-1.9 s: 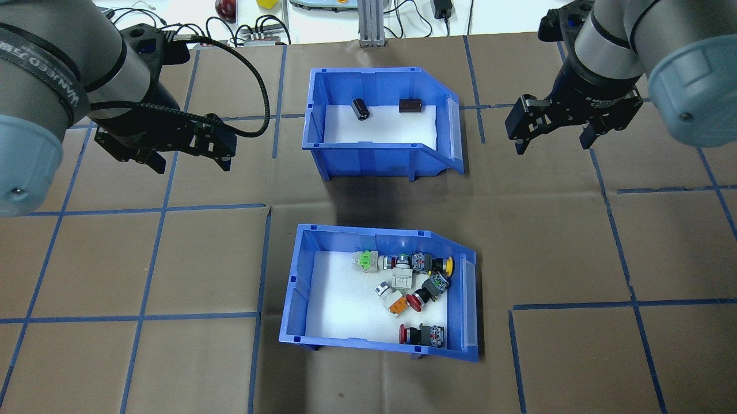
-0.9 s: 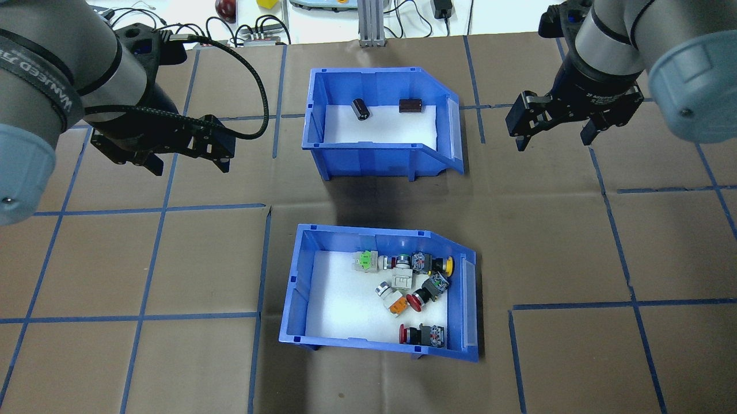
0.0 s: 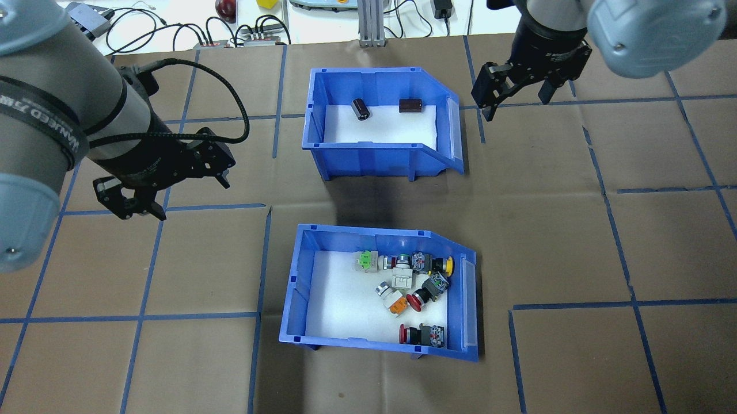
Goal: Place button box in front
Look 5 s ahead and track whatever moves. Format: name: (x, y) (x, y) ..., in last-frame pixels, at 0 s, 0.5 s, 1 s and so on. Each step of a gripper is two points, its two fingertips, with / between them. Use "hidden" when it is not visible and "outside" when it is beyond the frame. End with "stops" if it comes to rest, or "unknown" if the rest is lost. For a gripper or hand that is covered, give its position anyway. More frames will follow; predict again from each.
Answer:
blue bin with push buttons: (380, 292) (380, 292) (380, 292) (380, 292) (380, 292) (382, 289) (381, 277) (365, 253) (321, 211) (307, 157) (334, 113)
blue bin with black capacitors: (383, 123) (383, 123) (383, 123) (383, 123) (383, 123) (383, 123) (384, 116) (394, 92) (462, 62) (543, 58) (586, 88)
robot's left gripper: (165, 211)/(223, 184) (202, 305)/(239, 252) (268, 364)/(289, 306) (332, 365)/(345, 310) (347, 365)/(356, 328) (360, 336)/(360, 336) (360, 332)/(360, 332) (336, 301)/(336, 301) (275, 254)/(275, 254) (276, 197)/(276, 196) (313, 150)/(313, 150)
robot's right gripper: (489, 118)/(542, 103) (421, 122)/(458, 92) (379, 133)/(397, 94) (365, 145)/(371, 106) (358, 158)/(361, 122) (365, 162)/(365, 149) (366, 153)/(366, 151) (377, 123)/(377, 121) (443, 86)/(443, 84) (537, 82)/(537, 80) (585, 120)/(585, 118)

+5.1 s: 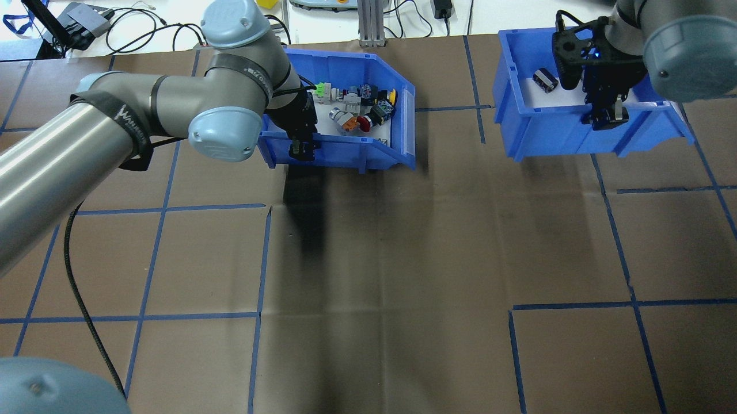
blue bin with push buttons: (337, 109) (376, 105) (387, 114) (391, 118) stops
blue bin with black capacitors: (590, 92) (595, 123) (595, 141) (592, 155) (591, 171) (591, 190) (576, 200) (533, 218) (475, 242) (443, 253) (432, 257)
robot's left gripper: (318, 147)/(318, 147) (361, 139)/(361, 138) (374, 151)/(374, 148) (376, 164)/(377, 139) (374, 168)/(376, 132) (340, 166)/(353, 127) (248, 188)/(292, 155) (187, 212)/(245, 208) (126, 213)/(185, 216) (131, 183)/(189, 185) (153, 169)/(211, 176)
robot's right gripper: (588, 125)/(587, 123) (603, 163)/(602, 160) (604, 183)/(603, 180) (603, 198)/(602, 195) (602, 218)/(601, 215) (600, 241)/(599, 238) (579, 251)/(578, 248) (529, 270)/(529, 266) (468, 295)/(468, 291) (433, 306)/(433, 302) (418, 309)/(418, 304)

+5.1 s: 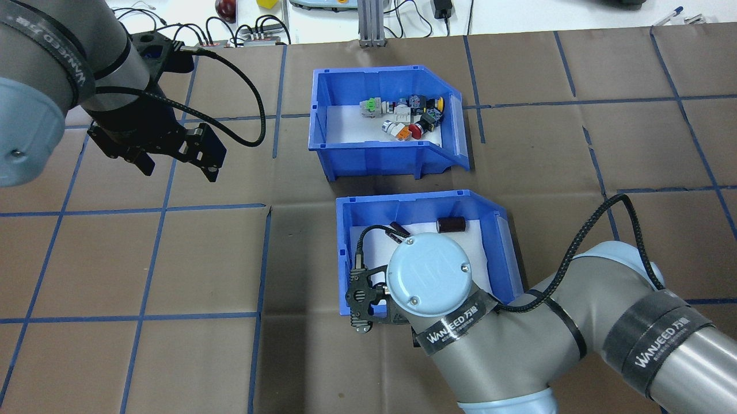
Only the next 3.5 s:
robot's right gripper: (418, 314)/(417, 300) (415, 335)/(413, 281) (421, 314)/(422, 258) (465, 258)/(482, 208) (519, 193)/(564, 160) (525, 157)/(588, 148) (520, 157)/(582, 154) (520, 155)/(582, 152)

